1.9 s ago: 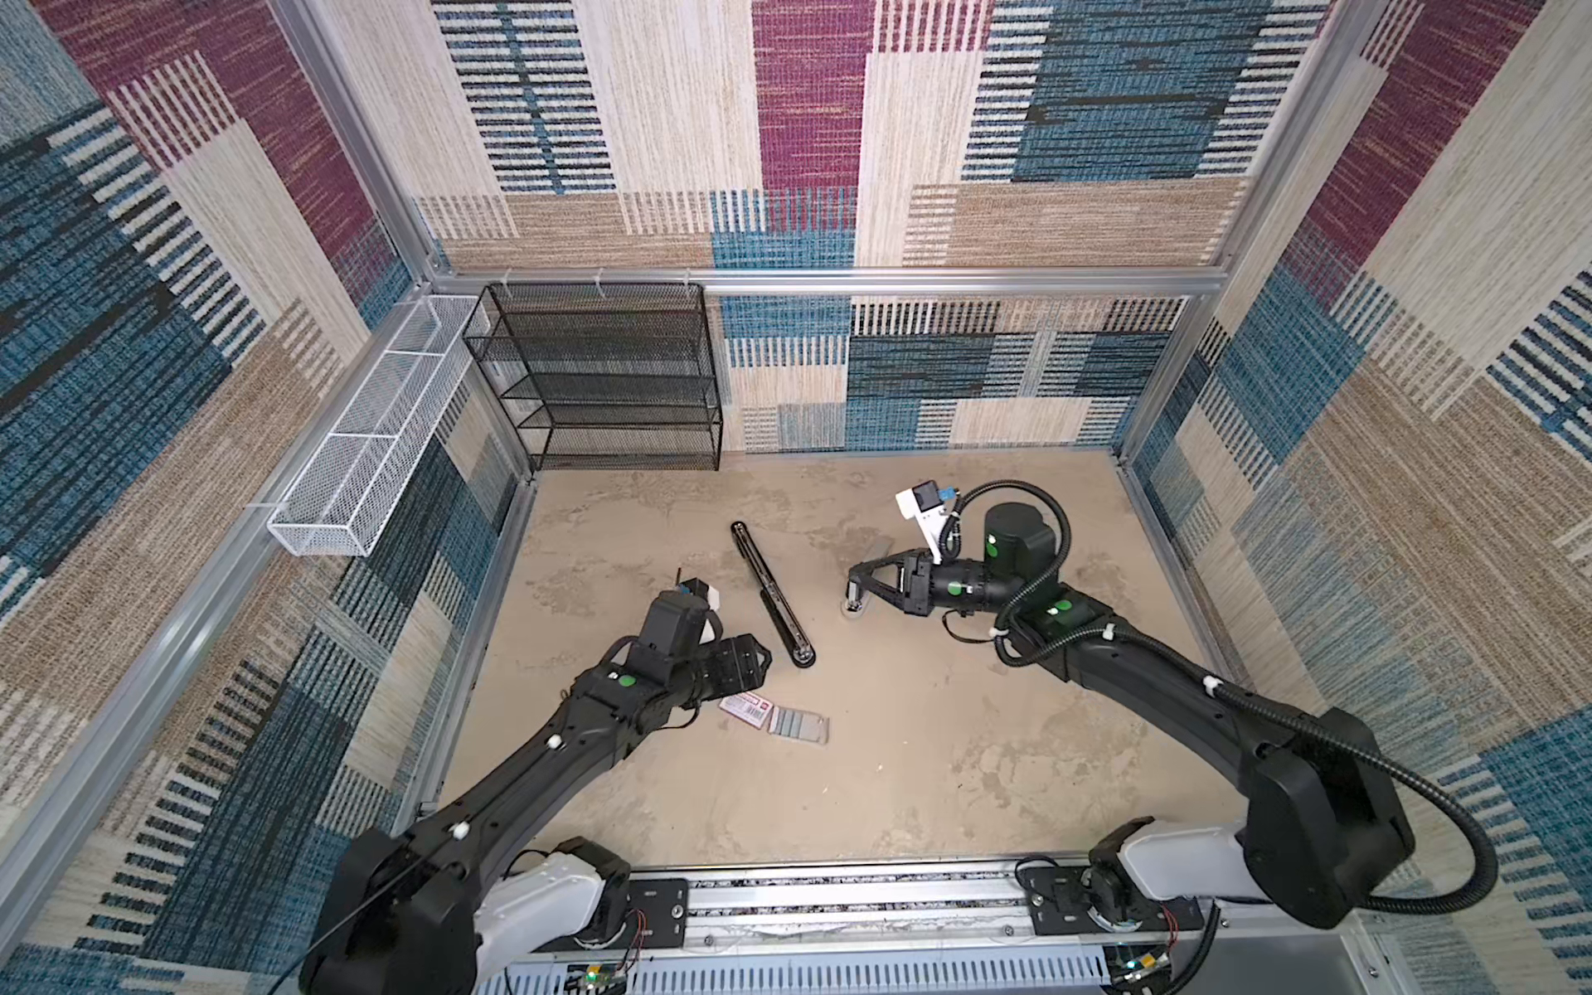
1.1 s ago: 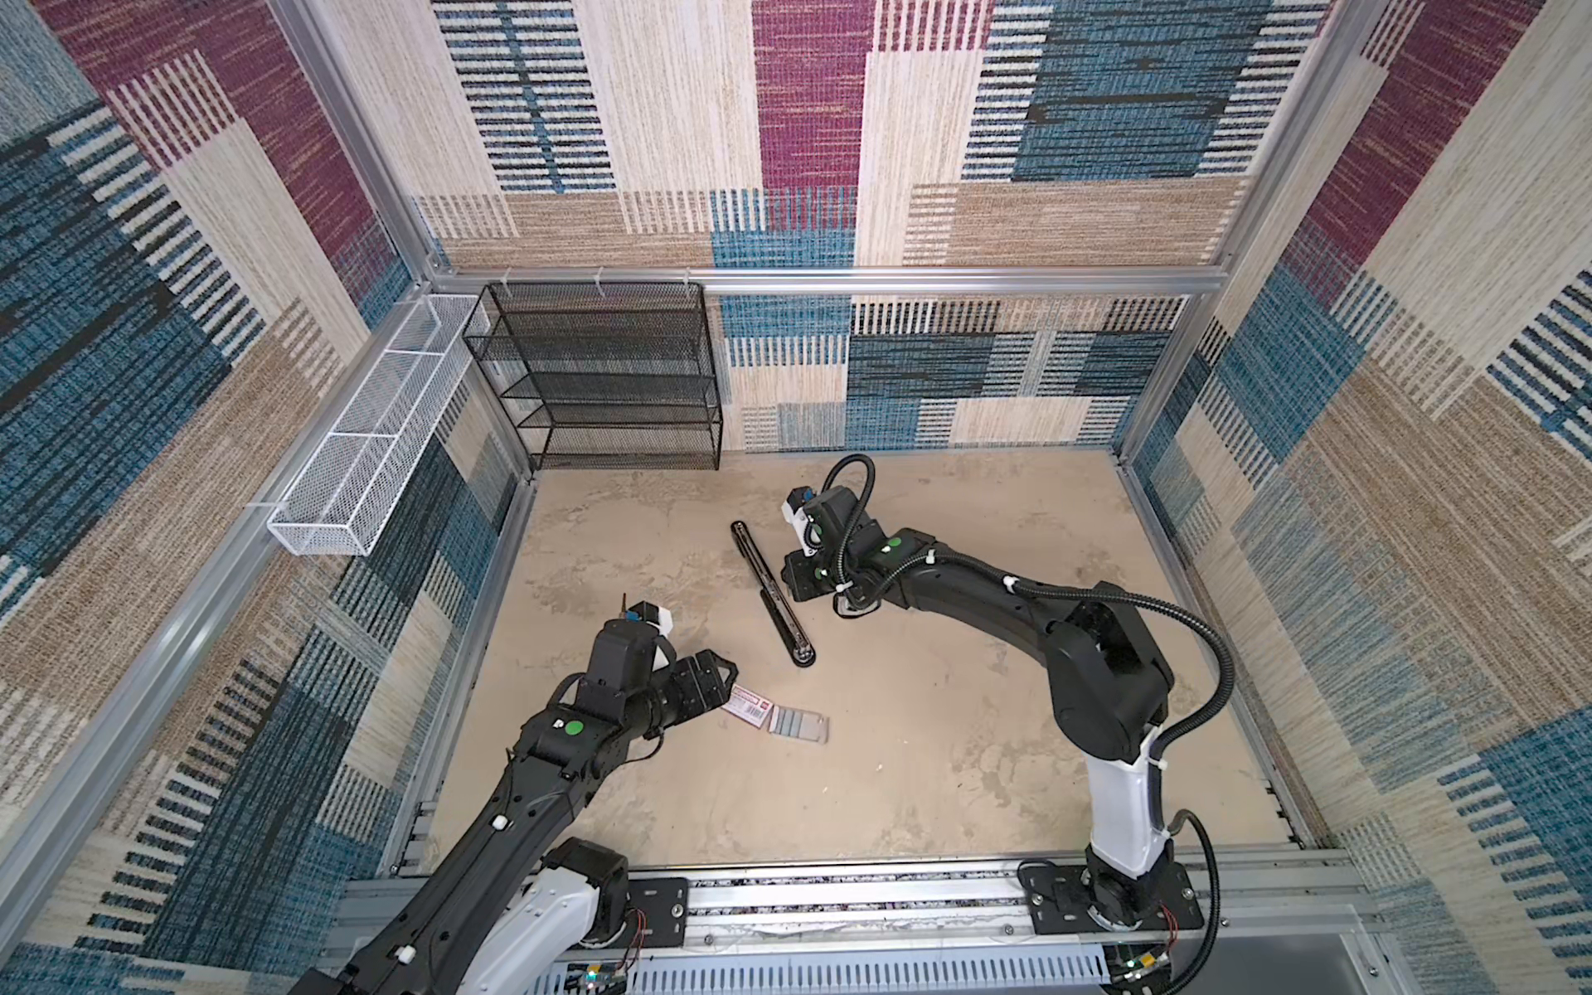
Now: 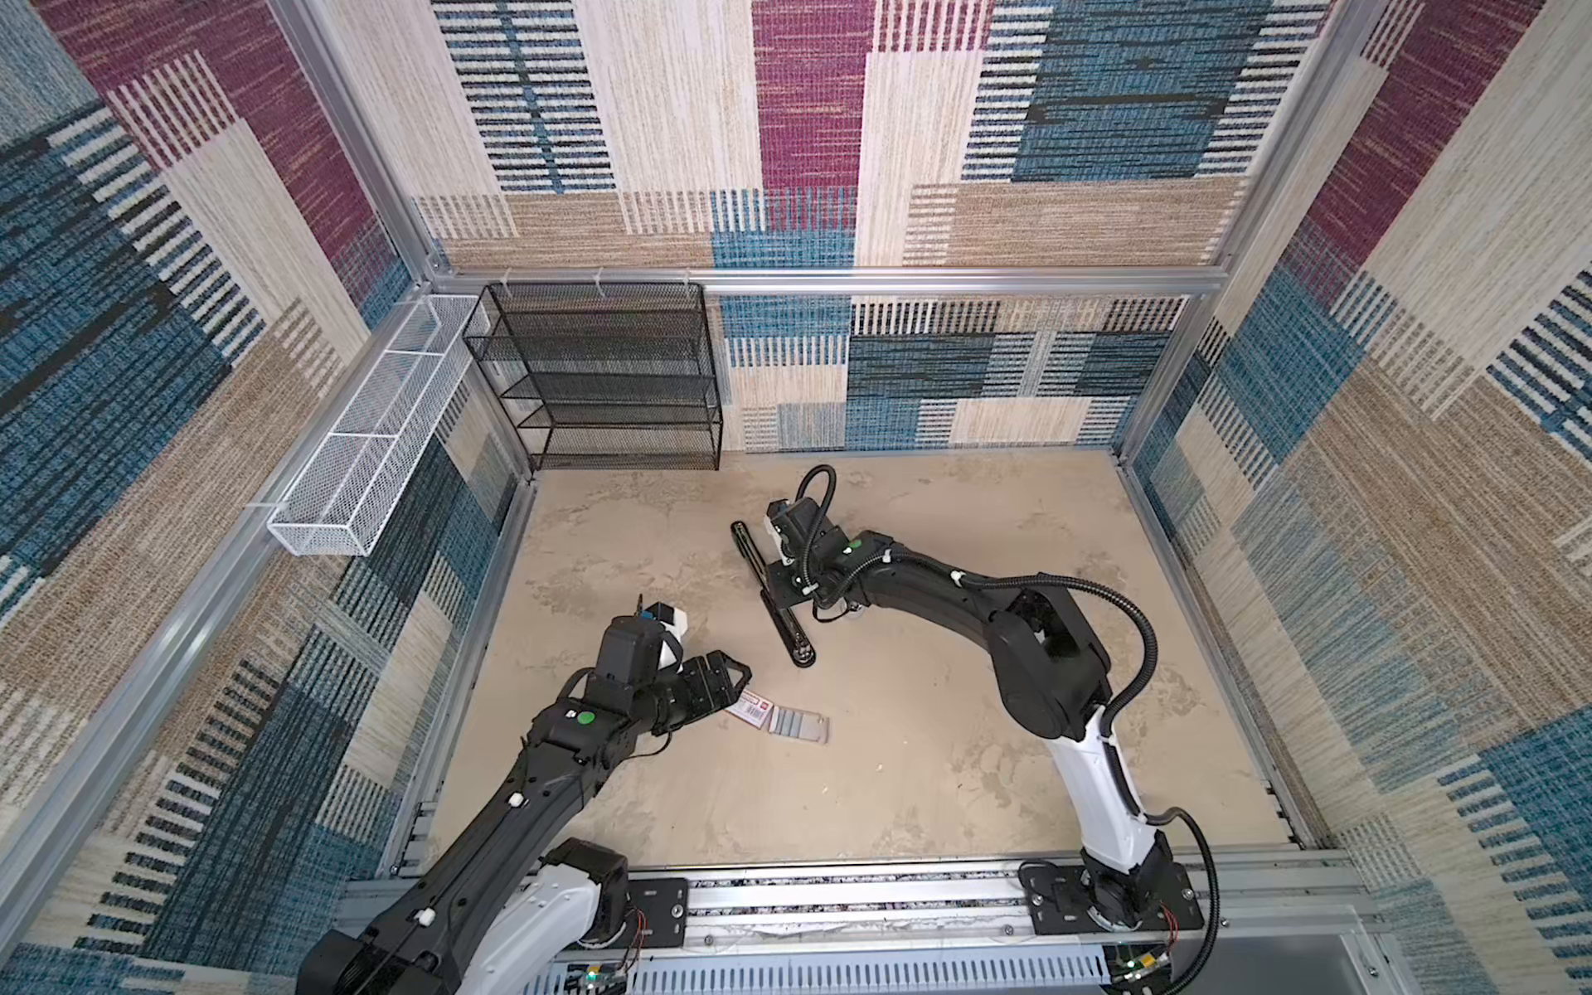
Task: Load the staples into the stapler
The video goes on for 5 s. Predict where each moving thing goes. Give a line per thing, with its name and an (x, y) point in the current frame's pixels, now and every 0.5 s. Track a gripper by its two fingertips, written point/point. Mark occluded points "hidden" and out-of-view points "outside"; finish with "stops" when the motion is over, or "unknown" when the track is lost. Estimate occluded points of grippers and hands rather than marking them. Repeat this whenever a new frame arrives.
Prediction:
robot's right gripper: (774, 584)/(781, 582) (770, 586)/(777, 584) (771, 587)/(778, 584) (773, 591)/(780, 589) (772, 599)/(783, 595) (761, 590)/(779, 583) (756, 600)/(776, 592) (763, 608)/(780, 601) (772, 620)/(788, 614) (785, 639)/(800, 632) (788, 642)/(810, 633)

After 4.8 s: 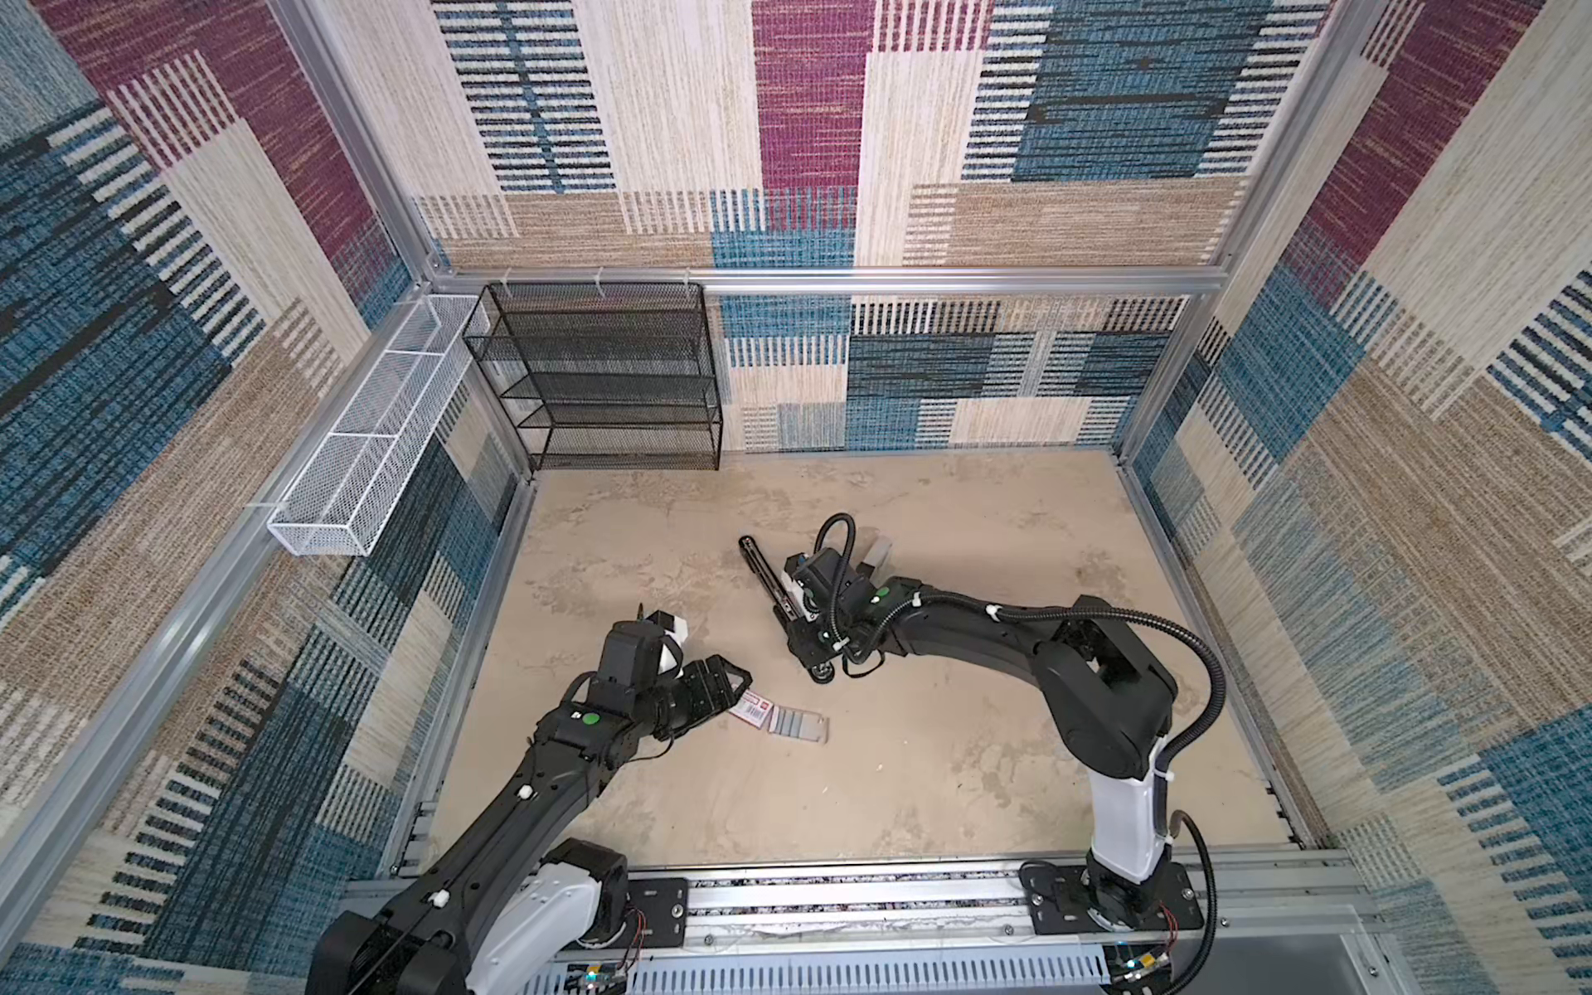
black stapler: (786, 609) (770, 612) (753, 614) (736, 617) (736, 617) (736, 617) (736, 617) (742, 619) (750, 623) (764, 627) (776, 630)
robot's left gripper: (714, 699)/(749, 678) (713, 695)/(748, 674) (707, 688)/(743, 666) (672, 676)/(713, 651) (669, 674)/(713, 647) (696, 624)/(738, 603) (731, 579)/(769, 571) (752, 581)/(776, 582) (759, 585)/(775, 588) (779, 593)/(794, 597) (790, 590)/(803, 594)
robot's right gripper: (790, 647)/(810, 638) (798, 643)/(823, 633) (784, 668)/(804, 660) (709, 664)/(730, 656) (741, 649)/(766, 637) (810, 618)/(838, 610) (831, 595)/(859, 591) (809, 586)/(834, 585) (803, 589)/(821, 593) (846, 577)/(868, 585) (823, 569)/(847, 580)

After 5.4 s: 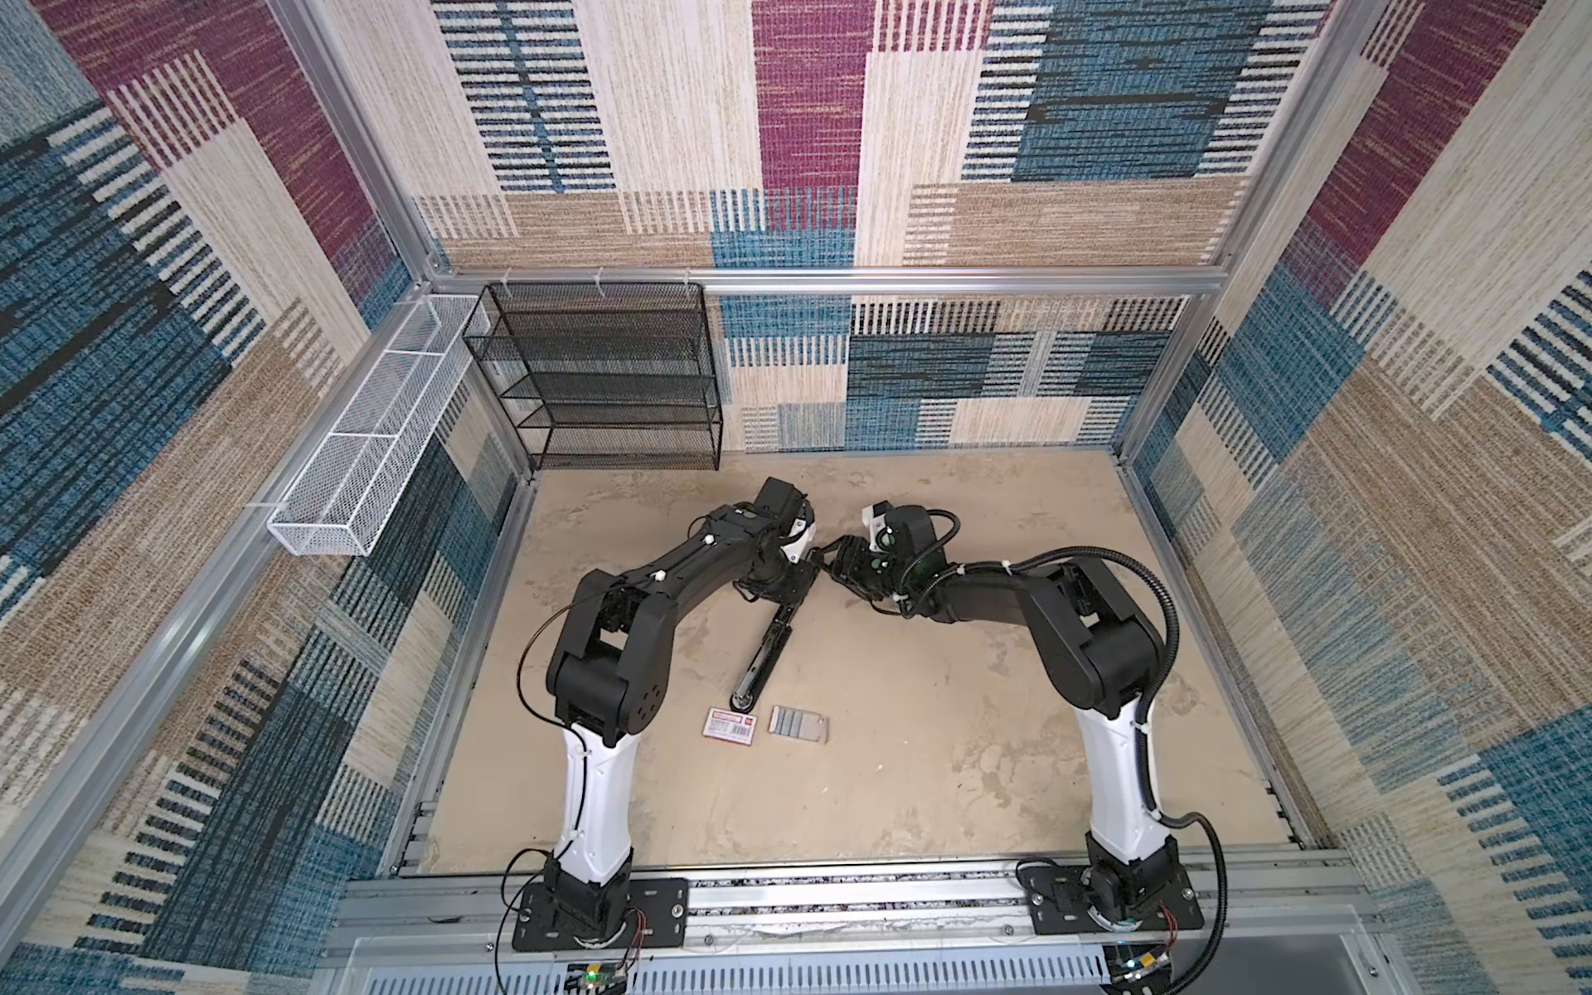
robot's left gripper: (790, 594)/(803, 598) (795, 598)/(808, 602) (796, 601)/(816, 607) (768, 610)/(795, 617) (726, 687)/(758, 693) (734, 690)/(759, 696) (747, 694)/(762, 698) (753, 698)/(764, 702) (755, 694)/(764, 698) (764, 681)/(773, 685) (766, 676)/(775, 680)
robot's right gripper: (812, 556)/(831, 572) (808, 556)/(821, 570) (814, 556)/(821, 566) (814, 557)/(821, 567) (814, 558)/(821, 566) (813, 557)/(820, 566) (813, 556)/(820, 565) (813, 556)/(820, 565) (814, 550)/(821, 557) (820, 536)/(829, 541) (810, 535)/(822, 535)

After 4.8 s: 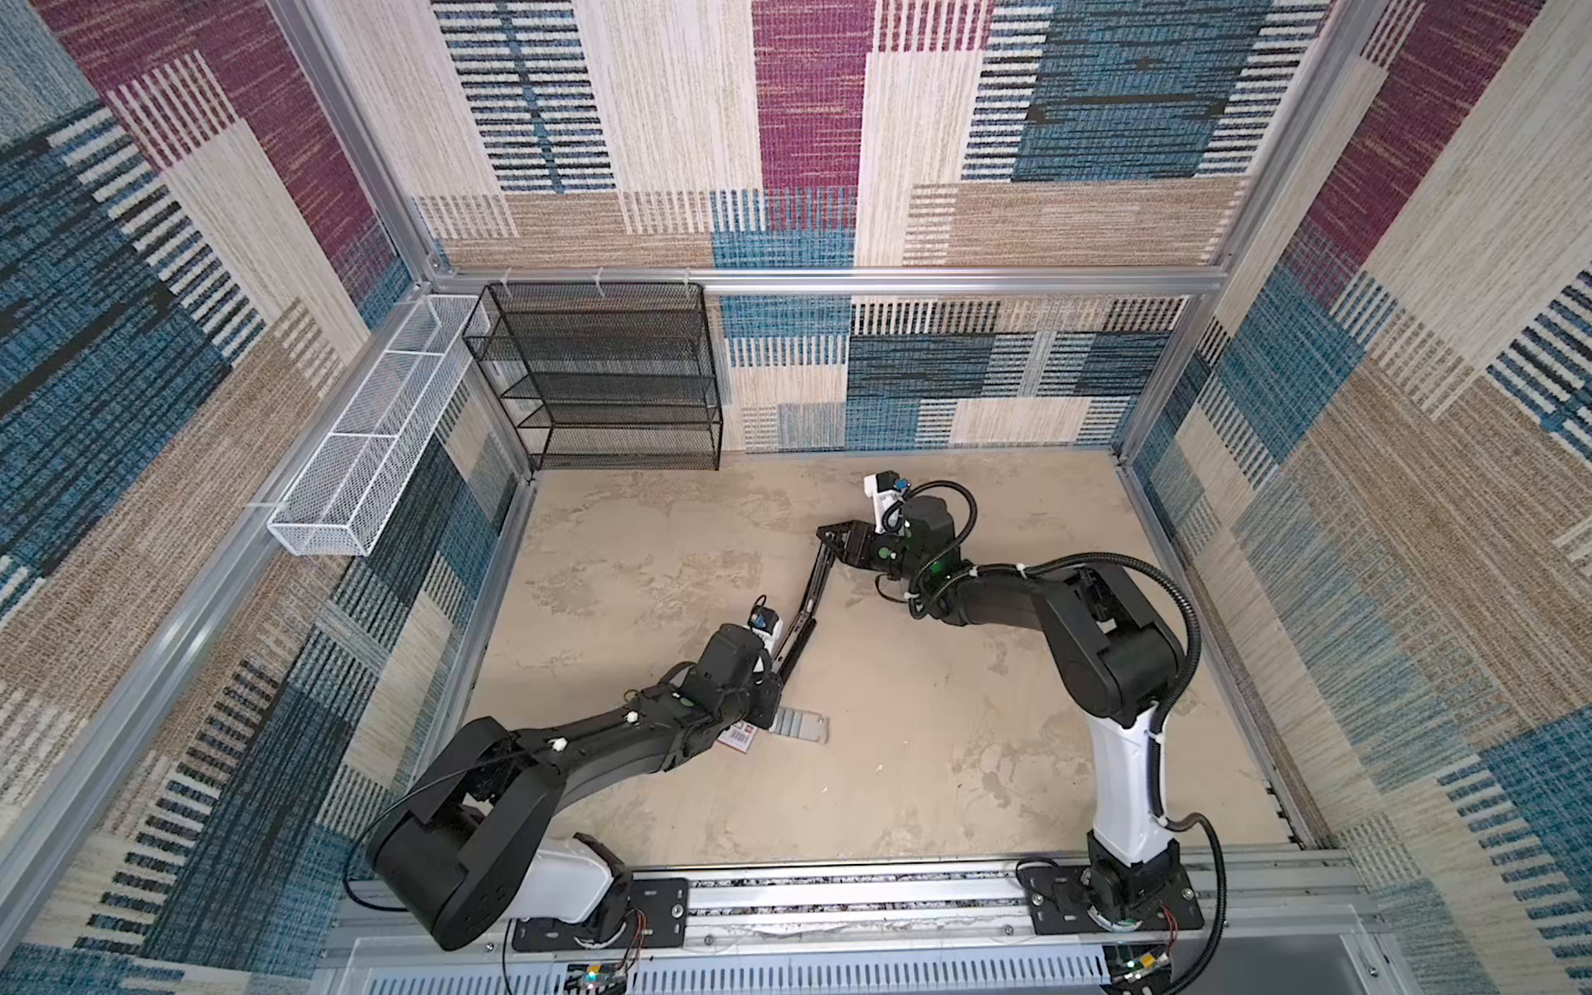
robot's left gripper: (767, 676)/(776, 680) (764, 675)/(774, 678) (763, 669)/(772, 672) (765, 662)/(774, 666) (764, 653)/(773, 656) (765, 640)/(775, 643) (767, 644)/(776, 648) (787, 621)/(800, 626) (778, 626)/(802, 633) (777, 601)/(810, 611) (782, 621)/(803, 627)
robot's right gripper: (817, 532)/(827, 534) (796, 542)/(809, 538) (781, 563)/(797, 554) (776, 575)/(793, 564) (766, 590)/(783, 576) (752, 618)/(768, 602) (795, 612)/(815, 599) (844, 615)/(866, 606) (858, 616)/(881, 608) (865, 622)/(889, 614) (871, 628)/(894, 621)

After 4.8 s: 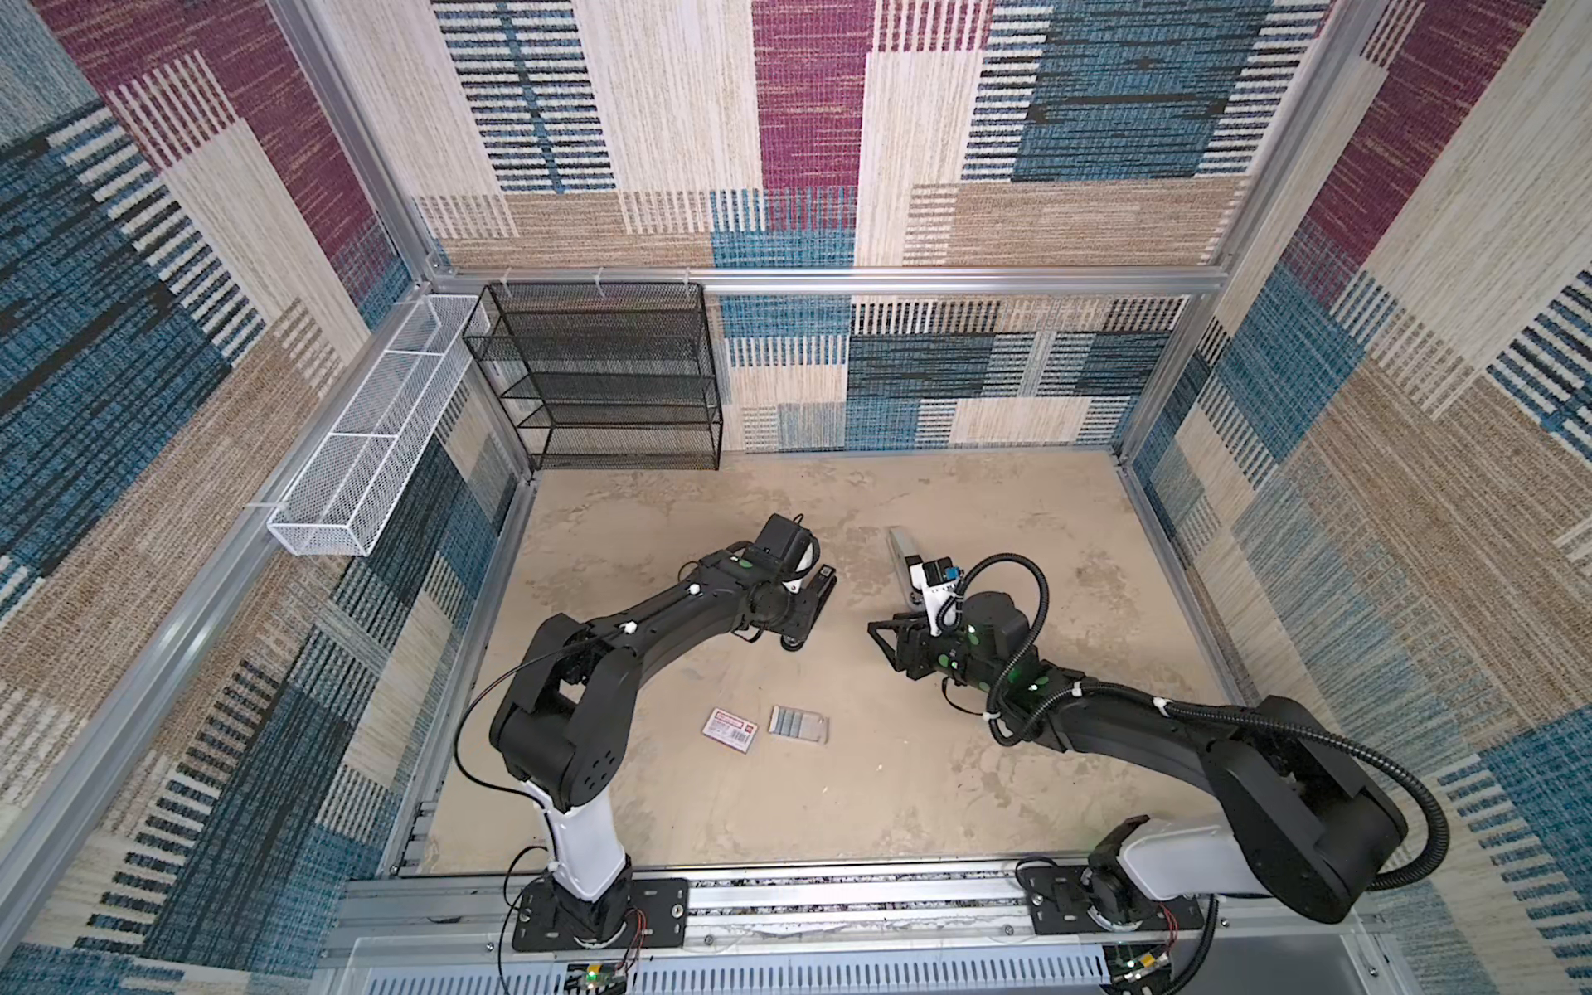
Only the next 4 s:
black stapler: (808, 607) (810, 605) (818, 597) (833, 580) (843, 567) stops
robot's left gripper: (779, 612)/(809, 621) (785, 628)/(801, 633) (793, 617)/(809, 621) (826, 583)/(849, 587) (810, 583)/(840, 588) (736, 608)/(798, 617) (668, 619)/(735, 622) (593, 630)/(662, 627) (595, 611)/(659, 608)
robot's right gripper: (870, 627)/(894, 619) (872, 630)/(896, 622) (883, 622)/(907, 615) (903, 621)/(928, 615) (905, 613)/(936, 607) (904, 616)/(943, 609) (929, 594)/(986, 593) (1028, 577)/(1096, 594) (1052, 587)/(1121, 604)

